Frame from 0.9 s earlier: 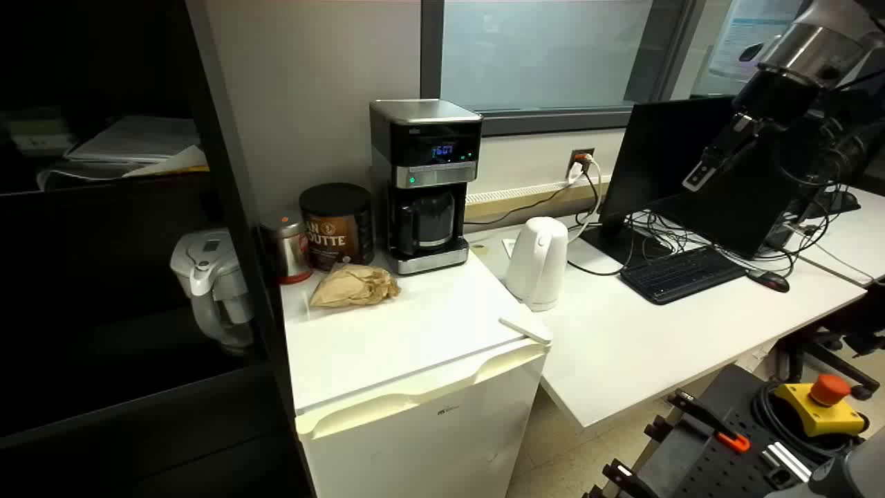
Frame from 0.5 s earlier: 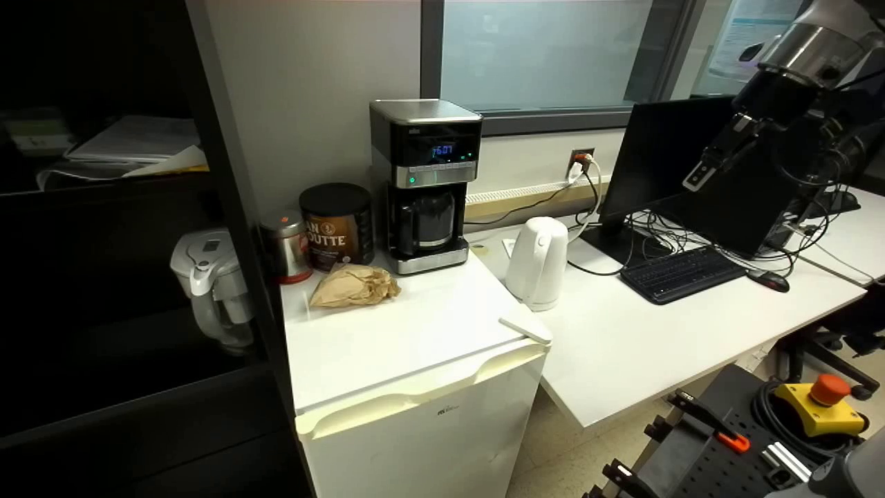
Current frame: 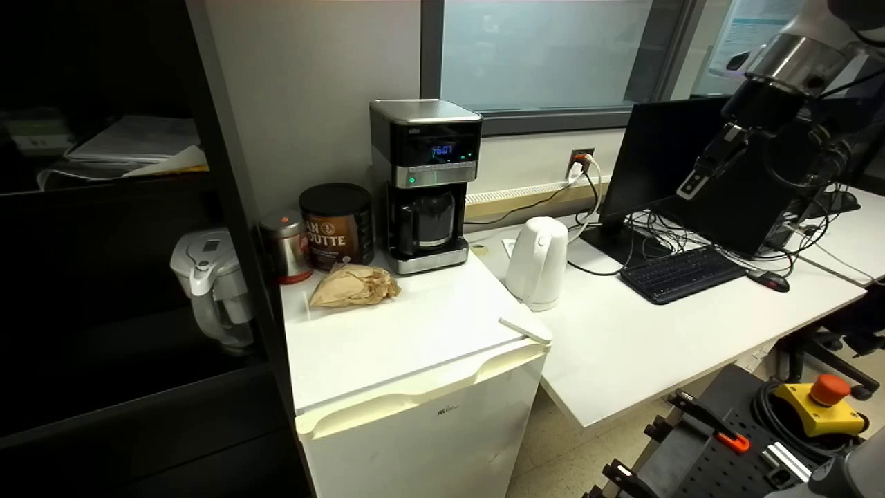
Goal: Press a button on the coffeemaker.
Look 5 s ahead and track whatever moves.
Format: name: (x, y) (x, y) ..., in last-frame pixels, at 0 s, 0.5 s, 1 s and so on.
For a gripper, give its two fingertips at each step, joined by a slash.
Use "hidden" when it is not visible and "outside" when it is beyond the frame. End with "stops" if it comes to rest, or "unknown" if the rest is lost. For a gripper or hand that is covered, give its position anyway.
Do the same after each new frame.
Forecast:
gripper: (691, 195)/(683, 197) (654, 201)/(647, 211) (604, 200)/(602, 209) (558, 195)/(558, 195) (518, 185)/(518, 185) (495, 173)/(495, 174) (477, 172)/(477, 173) (468, 170)/(468, 171) (468, 170)/(468, 171) (463, 173)/(463, 174) (463, 176)/(463, 177)

